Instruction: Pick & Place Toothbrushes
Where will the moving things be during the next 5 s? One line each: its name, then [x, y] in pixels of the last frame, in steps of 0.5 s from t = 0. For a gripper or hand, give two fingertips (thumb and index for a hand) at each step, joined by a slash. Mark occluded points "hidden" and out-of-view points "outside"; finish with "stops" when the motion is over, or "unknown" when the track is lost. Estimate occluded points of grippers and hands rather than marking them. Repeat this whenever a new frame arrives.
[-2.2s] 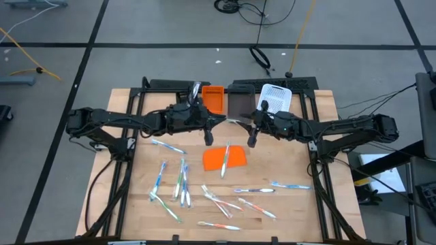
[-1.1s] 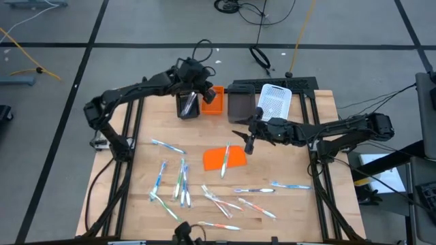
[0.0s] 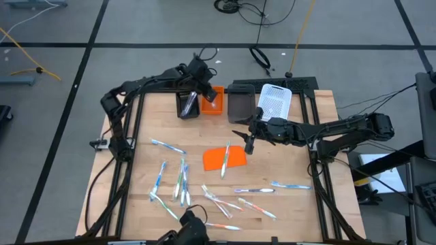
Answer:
robot's left gripper: [212, 93]/[212, 93] [213, 94]/[213, 94] [214, 94]/[214, 95] [211, 90]/[216, 94] [208, 82]/[216, 88] [206, 77]/[214, 85] [205, 90]/[212, 99] [209, 114]/[213, 124] [210, 123]/[213, 133] stops
robot's right gripper: [233, 130]/[235, 123] [233, 130]/[235, 123] [233, 130]/[235, 123] [233, 130]/[235, 123] [233, 130]/[235, 123] [233, 131]/[236, 123] [233, 138]/[235, 130] [232, 153]/[232, 146] [228, 164]/[227, 157] [226, 167]/[225, 160] [226, 166]/[225, 161]

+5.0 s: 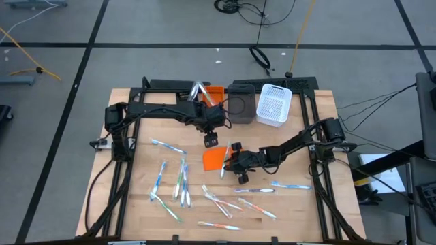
green wrapped toothbrush: [225, 161] [227, 161] [228, 161] [230, 161] [230, 161] [230, 160] [230, 159] [230, 159] [230, 159] [230, 158] [231, 153]
robot's right gripper: [226, 166]/[225, 161] [226, 161]/[226, 161] [227, 161]/[227, 161] [229, 165]/[229, 164] [230, 165]/[229, 161] [231, 161]/[231, 160] [229, 157]/[229, 157] [233, 158]/[233, 158] [231, 162]/[230, 156] [230, 163]/[229, 157] [230, 157]/[230, 157]

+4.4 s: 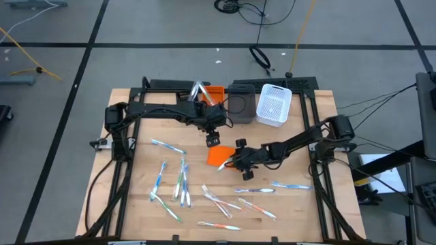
green wrapped toothbrush: [230, 159] [231, 154] [232, 149] [239, 141] [248, 134] [251, 130] [250, 128] [249, 127] [247, 128] [237, 117] [225, 102]
robot's left gripper: [214, 125]/[217, 135] [214, 125]/[217, 135] [215, 125]/[218, 135] [220, 121]/[223, 131] [233, 118]/[234, 130] [245, 121]/[245, 134] [246, 123]/[247, 136] [251, 127]/[251, 133] [250, 131]/[250, 131] [240, 119]/[240, 119] [225, 98]/[225, 98]
robot's right gripper: [232, 164]/[231, 157] [230, 157]/[230, 157] [231, 151]/[231, 151] [241, 141]/[241, 141] [250, 132]/[250, 132] [251, 128]/[251, 128] [249, 127]/[249, 127] [249, 127]/[249, 127] [248, 128]/[248, 128] [249, 131]/[251, 124] [250, 132]/[251, 125]

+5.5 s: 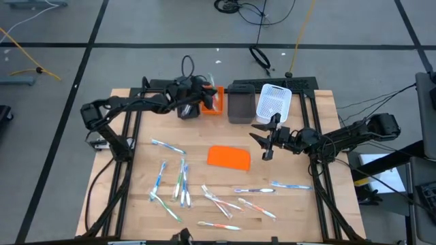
green wrapped toothbrush: [213, 86] [202, 90] [204, 92] [204, 92] [209, 97] stops
robot's left gripper: [216, 91]/[216, 91] [209, 94]/[209, 94] [211, 98]/[212, 98] [211, 98]/[214, 100] [207, 99]/[212, 101] [205, 100]/[209, 106] [192, 95]/[195, 102] [191, 98]/[193, 105] [191, 98]/[192, 101] [190, 98]/[190, 98] [191, 89]/[191, 90]

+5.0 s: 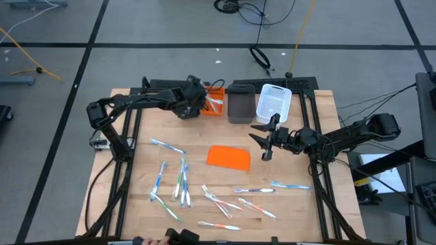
human hand: [168, 244]/[168, 237] [169, 244]/[170, 235] [169, 243]/[170, 234] [173, 243]/[176, 235] [173, 241]/[176, 231] [174, 240]/[179, 231] [166, 242]/[168, 231] outside outside outside outside
robot's left gripper: [191, 89]/[191, 90] [192, 86]/[192, 86] [190, 84]/[190, 85] [194, 88]/[194, 89] [194, 87]/[194, 88] [200, 84]/[197, 88] [193, 79]/[192, 87] [197, 115]/[198, 123] [216, 148]/[216, 156] [224, 160]/[223, 169] [224, 161]/[224, 170]
robot's right gripper: [249, 133]/[250, 126] [249, 133]/[250, 127] [248, 133]/[250, 126] [248, 130]/[250, 124] [248, 130]/[250, 124] [248, 130]/[250, 124] [246, 136]/[247, 130] [247, 160]/[246, 153] [259, 183]/[258, 178] [272, 194]/[271, 190] [271, 187]/[271, 184]

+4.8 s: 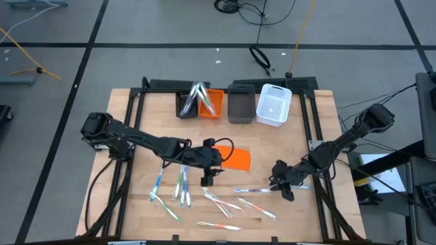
blue wrapped toothbrush: [292, 186] [292, 186] [292, 185] [285, 182] [275, 176] [266, 166] [259, 156] [254, 150] [253, 149] [253, 149] [250, 146]
robot's left gripper: [224, 161]/[224, 170] [224, 161]/[224, 170] [224, 160]/[224, 169] [224, 160]/[224, 169] [228, 160]/[228, 169] [236, 158]/[236, 167] [247, 147]/[247, 157] [252, 148]/[254, 157] [254, 148]/[254, 151] stops
robot's right gripper: [270, 190]/[270, 186] [276, 184]/[276, 180] [281, 187]/[281, 184] [281, 186]/[281, 186] [267, 177]/[267, 177] [253, 159]/[253, 159] [254, 153]/[254, 153] [253, 146]/[253, 146] [252, 146]/[252, 146] [252, 147]/[252, 147] [252, 150]/[254, 142]

